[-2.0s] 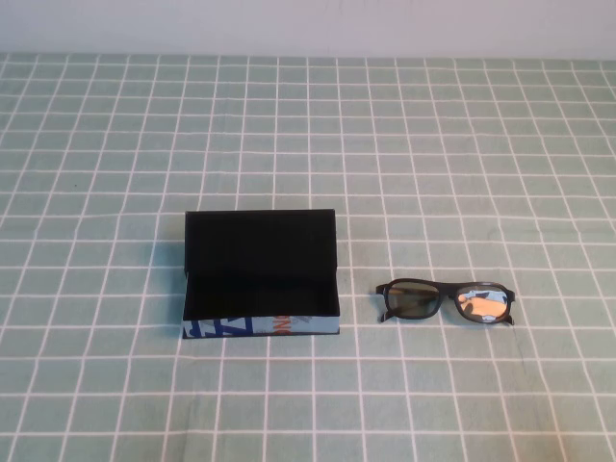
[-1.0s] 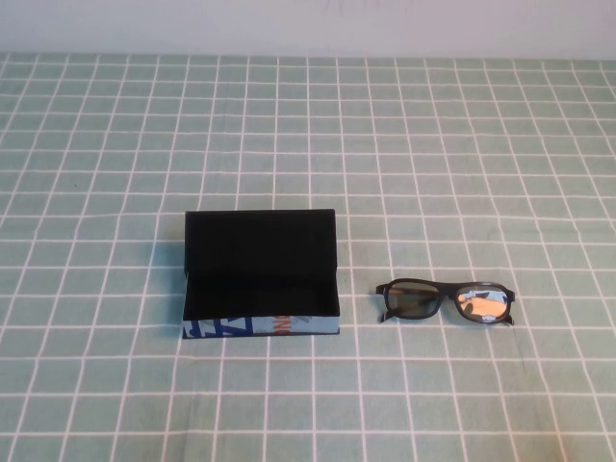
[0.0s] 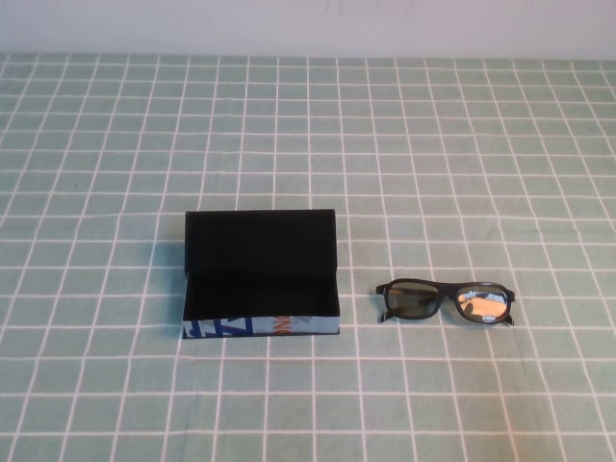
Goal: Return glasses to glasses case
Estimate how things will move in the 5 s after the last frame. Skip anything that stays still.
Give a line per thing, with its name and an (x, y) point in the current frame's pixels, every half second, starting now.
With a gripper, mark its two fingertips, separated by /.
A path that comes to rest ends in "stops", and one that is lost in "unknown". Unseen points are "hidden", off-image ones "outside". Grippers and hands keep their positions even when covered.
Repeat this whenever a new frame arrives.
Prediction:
black sunglasses: (447, 301) (447, 301) (447, 301) (447, 301) (447, 301) (447, 301) (447, 301) (447, 301) (447, 301) (450, 294) (410, 280)
robot's left gripper: outside outside outside outside outside (37, 289)/(37, 289) (68, 308)/(68, 308) (72, 321)/(72, 321) (73, 320)/(73, 320) stops
robot's right gripper: outside outside outside outside outside (492, 250)/(492, 250) (458, 298)/(462, 273) (443, 287)/(445, 253) (436, 307)/(437, 273) (438, 303)/(438, 293) (440, 269)/(440, 266)

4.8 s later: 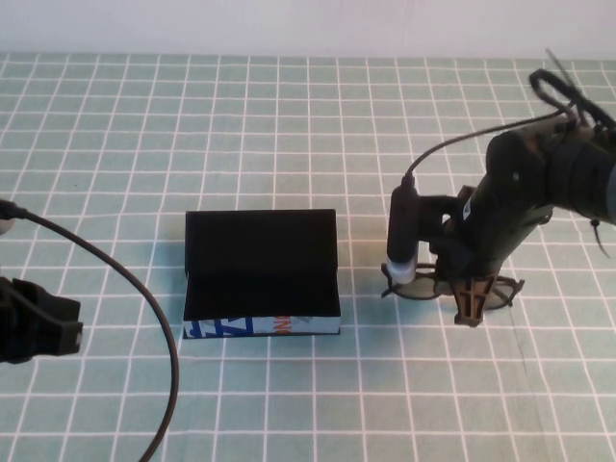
black sunglasses: (452, 287) (347, 269) (269, 274) (264, 297) (264, 302) (264, 304) (264, 303) (264, 303) (266, 297) (269, 290) (270, 286)
robot's left gripper: (73, 318)/(73, 318) (72, 315)/(72, 315) (72, 315)/(72, 315) (72, 315)/(72, 315) (72, 315)/(72, 315) (81, 316)/(81, 316) (93, 326)/(93, 326) stops
robot's right gripper: (441, 288)/(441, 285) (370, 222)/(370, 219) (254, 267)/(253, 264) (253, 282)/(253, 279) (259, 287)/(259, 274) (231, 218)/(233, 212) (250, 284)/(250, 284) (251, 292)/(251, 292) (260, 276)/(260, 276) (259, 257)/(261, 249) (264, 271)/(268, 254)

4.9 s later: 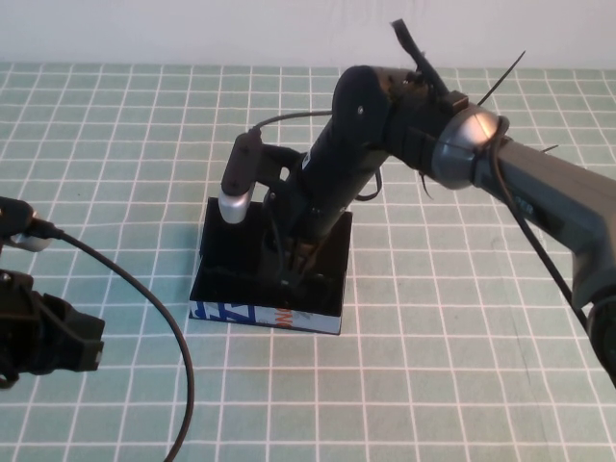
robot's right gripper: (264, 266)/(268, 248) (260, 276)/(262, 267) (261, 274)/(261, 274) (256, 272)/(256, 272) (267, 254)/(267, 254) (267, 268)/(267, 268) (263, 272)/(268, 260) (258, 211)/(259, 208) (344, 261)/(344, 261) (339, 295)/(339, 295) (338, 295)/(338, 295)

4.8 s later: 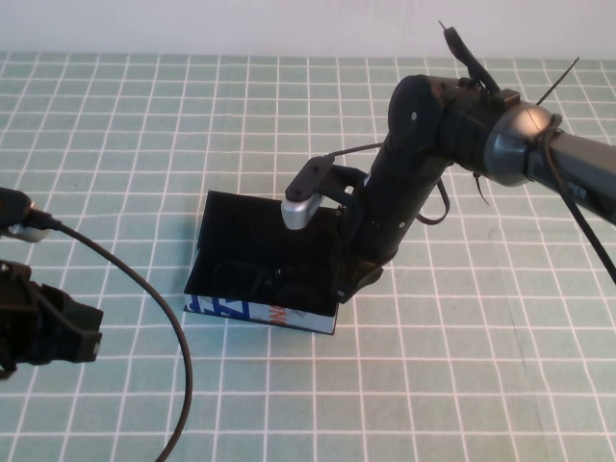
black and blue glasses case: (269, 262) (270, 263) (270, 264) (270, 265) (270, 265) (270, 267) (270, 269) (267, 278) (263, 289) (261, 295) (260, 294)
robot's left gripper: (95, 325)/(95, 325) (95, 325)/(95, 325) (95, 325)/(95, 325) (95, 326)/(95, 326) (176, 337)/(176, 337) (213, 337)/(213, 337) (226, 333)/(226, 333) (226, 332)/(226, 332) (227, 332)/(227, 332) (239, 319)/(239, 319) (113, 279)/(113, 279)
robot's right gripper: (336, 296)/(337, 296) (335, 267)/(335, 267) (334, 270)/(334, 270) (321, 257)/(321, 257) (305, 178)/(309, 174) (326, 180)/(328, 179) (303, 206)/(303, 206) (274, 218)/(274, 218) (233, 266)/(234, 266) (248, 241)/(248, 241) (337, 29)/(337, 29)

